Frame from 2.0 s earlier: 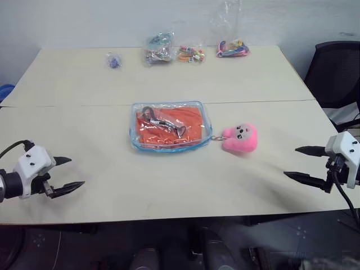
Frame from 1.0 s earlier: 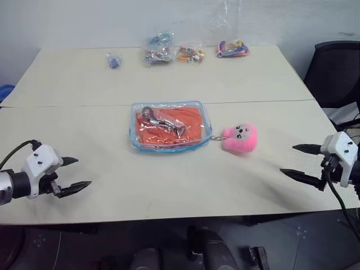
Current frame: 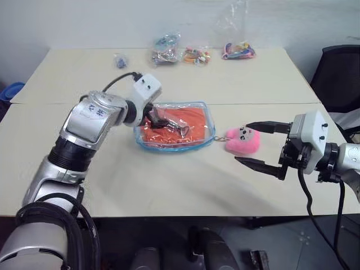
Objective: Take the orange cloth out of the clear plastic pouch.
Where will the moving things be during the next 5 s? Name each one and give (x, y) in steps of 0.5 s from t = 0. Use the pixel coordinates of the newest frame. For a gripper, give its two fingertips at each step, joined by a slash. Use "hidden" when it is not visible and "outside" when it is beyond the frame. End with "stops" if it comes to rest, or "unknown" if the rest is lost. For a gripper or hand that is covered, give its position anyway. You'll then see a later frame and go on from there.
black clip keychain in clear wrapper: (167, 121) (172, 121) (173, 122) (169, 122) (107, 132) (30, 161) (41, 179) (57, 172) stops
left gripper: (157, 111)/(169, 122) (174, 123)/(162, 142) (178, 125)/(174, 139) (177, 126)/(176, 128) (113, 129)/(112, 132) (29, 151)/(37, 156) (25, 149)/(52, 161) (115, 116)/(123, 145) (151, 127)/(152, 148) (152, 143)/(152, 145) (145, 139)/(145, 148)
right gripper: (245, 125)/(234, 157) (243, 126)/(231, 157) (245, 132)/(232, 163) (243, 131)/(229, 162) (221, 133)/(214, 167) (202, 143)/(203, 176) (211, 145)/(211, 174) (237, 144)/(231, 172) (242, 145)/(233, 173) (242, 144)/(233, 172) (244, 140)/(232, 164)

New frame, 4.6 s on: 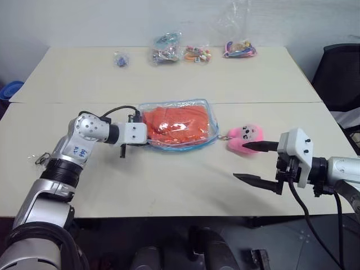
clear plastic pouch with blue trim: (177, 125) (171, 129) (165, 133) (161, 134) (161, 135) (160, 137) (158, 136) (157, 136) stops
orange cloth: (175, 125) (170, 129) (165, 133) (161, 134) (161, 135) (160, 138) (159, 137) (158, 136) stops
pink plush keychain: (245, 139) (241, 139) (236, 138) (232, 139) (224, 147) (190, 177) (183, 177) (178, 176) (179, 178) (176, 180) (176, 178)
left gripper: (149, 142)/(150, 144) (143, 138)/(144, 149) (138, 134)/(139, 154) (156, 132)/(156, 157) (160, 131)/(162, 155) (165, 134)/(167, 157) (168, 143)/(170, 165) (172, 152)/(173, 174) (177, 166)/(176, 182) (172, 178)/(172, 180) (172, 177)/(172, 179)
right gripper: (242, 145)/(233, 174) (244, 139)/(231, 162) (247, 132)/(230, 150) (243, 134)/(230, 142) (229, 145)/(227, 149) (200, 172)/(197, 178) (190, 167)/(190, 182) (182, 161)/(185, 183) (188, 152)/(191, 174) (187, 147)/(191, 166) (177, 148)/(185, 165)

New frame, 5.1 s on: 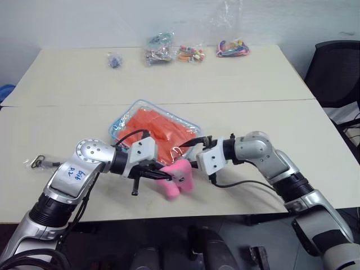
black clip keychain in clear wrapper: (56, 169) (56, 168) (56, 167) (56, 166) (56, 166) (55, 167) (56, 166) (58, 165) (60, 164) stops
clear plastic pouch with blue trim: (155, 134) (154, 134) (154, 134) (164, 134) (179, 139) (189, 148) (191, 149) (192, 148) (193, 148) (196, 149) (201, 150)
orange cloth: (156, 134) (156, 134) (155, 133) (165, 134) (180, 139) (190, 148) (192, 149) (193, 148) (194, 148) (197, 150) (200, 152)
pink plush keychain: (176, 178) (177, 179) (177, 180) (152, 168) (117, 148) (106, 148) (114, 155) (117, 155) (120, 156) (126, 156) (136, 158)
left gripper: (172, 177)/(172, 179) (172, 178)/(172, 181) (173, 179)/(173, 182) (148, 168)/(147, 171) (114, 148)/(114, 151) (104, 147)/(103, 150) (96, 148)/(105, 162) (119, 143)/(122, 163) (151, 139)/(143, 163) (162, 143)/(157, 159) (166, 151)/(166, 155)
right gripper: (178, 147)/(185, 163) (177, 152)/(182, 162) (177, 158)/(178, 160) (191, 156)/(192, 158) (212, 161)/(214, 164) (228, 169)/(231, 171) (233, 157)/(237, 179) (230, 156)/(230, 184) (225, 157)/(218, 186) (226, 157)/(217, 186) (226, 160)/(217, 188)

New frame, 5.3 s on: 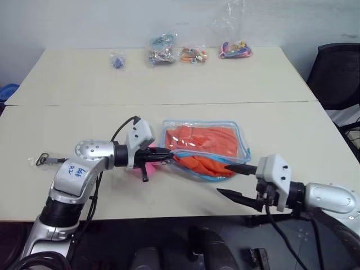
clear plastic pouch with blue trim: (204, 150) (205, 149) (205, 147) (205, 147) (204, 146) (201, 143) stops
orange cloth: (202, 150) (202, 150) (202, 148) (202, 148) (200, 146) (198, 142) (197, 141) (199, 142) (214, 145) (245, 148) (277, 150)
pink plush keychain: (143, 160) (145, 160) (146, 161) (147, 163) (147, 163) (148, 163) (149, 163) (150, 163) (150, 164) (147, 167) (145, 170)
left gripper: (173, 151)/(174, 155) (175, 153)/(177, 157) (177, 154)/(179, 157) (178, 153)/(179, 156) (178, 153)/(180, 156) (178, 153)/(180, 156) (179, 154)/(180, 157) (180, 152)/(181, 156) (176, 149)/(178, 154) (168, 148)/(172, 159) (160, 148)/(166, 164)
right gripper: (224, 167)/(216, 189) (222, 168)/(221, 177) (223, 160)/(220, 173) (220, 155)/(212, 175) (219, 152)/(208, 172) (220, 151)/(209, 163) (215, 153)/(209, 160) (212, 152)/(209, 156) (225, 154)/(224, 157) (259, 155)/(259, 158) (294, 156)/(293, 159)

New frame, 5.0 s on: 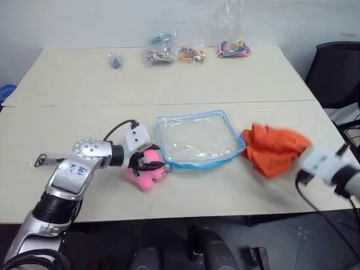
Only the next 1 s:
orange cloth: (277, 150) (303, 158) (304, 160)
pink plush keychain: (145, 170) (152, 176) (152, 176)
left gripper: (160, 148)/(166, 164) (156, 142)/(159, 160) (143, 136)/(145, 154)
right gripper: (294, 156)/(293, 159) (316, 170)/(314, 174) (349, 160)/(325, 178)

